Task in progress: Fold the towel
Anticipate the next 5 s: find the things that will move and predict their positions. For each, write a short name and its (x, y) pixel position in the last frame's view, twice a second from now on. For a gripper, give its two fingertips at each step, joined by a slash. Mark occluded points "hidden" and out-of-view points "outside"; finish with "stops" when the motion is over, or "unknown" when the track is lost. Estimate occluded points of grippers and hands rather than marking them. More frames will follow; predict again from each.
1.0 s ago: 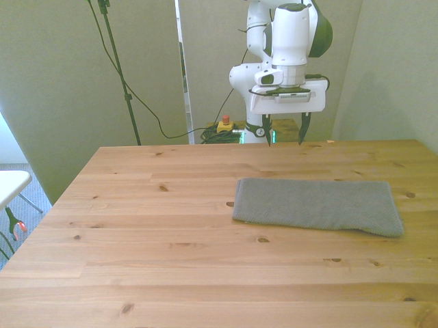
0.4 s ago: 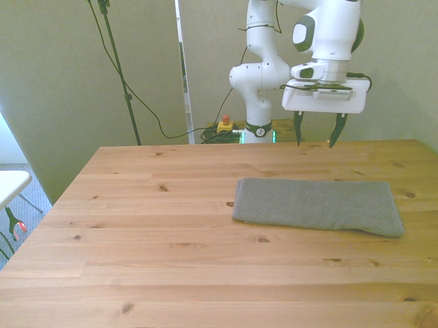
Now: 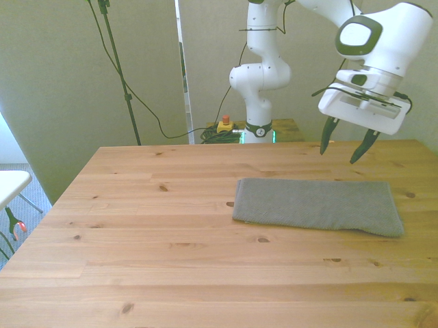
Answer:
gray towel: (319, 204) (319, 204) (319, 204) (319, 204) (319, 204) (319, 204) (319, 204) (319, 204) (320, 199) (313, 193) (295, 190)
gripper: (322, 152)/(350, 159) (359, 166)/(385, 176) (376, 184)/(401, 193) (375, 185)/(399, 196) (368, 187)/(391, 199) (356, 187)/(378, 201) (358, 190)/(380, 201) (359, 195)/(373, 202) (361, 187)/(364, 188) (340, 161)/(341, 161) (317, 153)/(318, 154)

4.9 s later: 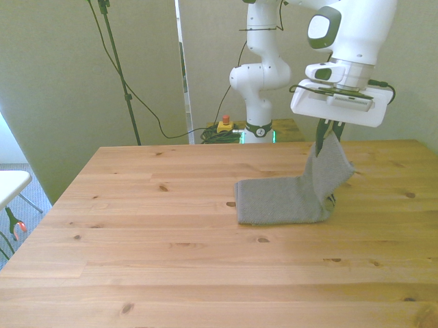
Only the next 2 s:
gray towel: (298, 189) (283, 193) (271, 195) (268, 196) (264, 196)
gripper: (321, 156)/(323, 156) (293, 151)/(295, 151) (262, 168)/(263, 168) (249, 176)/(258, 177) (240, 152)/(262, 154)

